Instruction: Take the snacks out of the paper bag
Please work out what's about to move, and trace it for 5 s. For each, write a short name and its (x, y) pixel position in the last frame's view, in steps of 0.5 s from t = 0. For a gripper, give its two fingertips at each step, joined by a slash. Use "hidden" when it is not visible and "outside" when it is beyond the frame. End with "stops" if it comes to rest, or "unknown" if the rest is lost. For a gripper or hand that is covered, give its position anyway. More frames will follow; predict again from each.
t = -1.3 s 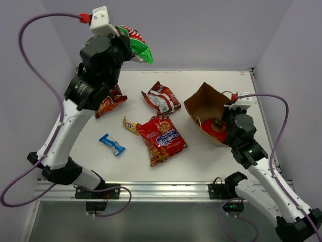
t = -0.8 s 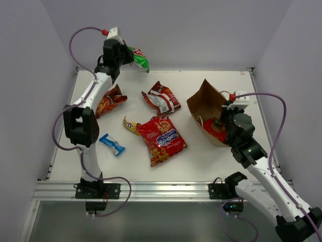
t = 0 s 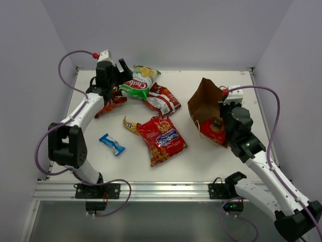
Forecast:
small red candy pouch: (214, 130) (211, 128) (212, 129) (213, 129) (213, 131) (211, 132) (209, 132) (207, 132) (202, 131) (183, 117) (120, 94)
brown paper bag: (212, 112) (206, 123) (208, 125) (207, 124) (207, 125) (206, 125) (206, 125) (207, 125) (209, 124) (220, 120) (221, 118)
left gripper: (121, 59)/(132, 77) (162, 83)/(175, 95) (199, 120)/(204, 133) (207, 123)/(210, 134) (212, 125)/(214, 134) (215, 124)/(217, 133) (216, 121)/(218, 128) (212, 122)/(214, 126) (204, 121)/(206, 123) (181, 108)/(183, 111) (116, 91)/(117, 94)

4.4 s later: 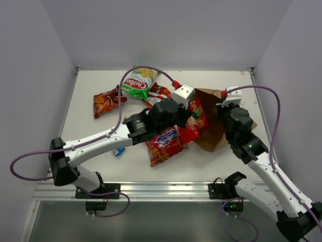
small red candy pouch: (193, 122) (127, 89) (92, 113) (88, 121) (88, 130) stops
brown paper bag: (219, 120) (221, 118) (219, 119) (214, 118) (206, 83) (208, 79) stops
left gripper: (191, 111)/(192, 114) (123, 88)/(124, 92) (87, 105)/(89, 107) (82, 115)/(84, 118) (66, 94)/(80, 107) (65, 75)/(82, 96) (69, 72)/(85, 96) (55, 79)/(77, 94) (31, 98)/(62, 94) (24, 106)/(55, 101) (27, 105)/(57, 100)
right gripper: (218, 106)/(221, 104) (219, 105)/(222, 103) (220, 105)/(223, 103) (219, 102)/(222, 101) (226, 80)/(228, 82) (228, 71)/(231, 74) (225, 72)/(233, 77) (245, 84)/(262, 88) (265, 112)/(295, 113) (262, 126)/(292, 124) (262, 124)/(291, 123)

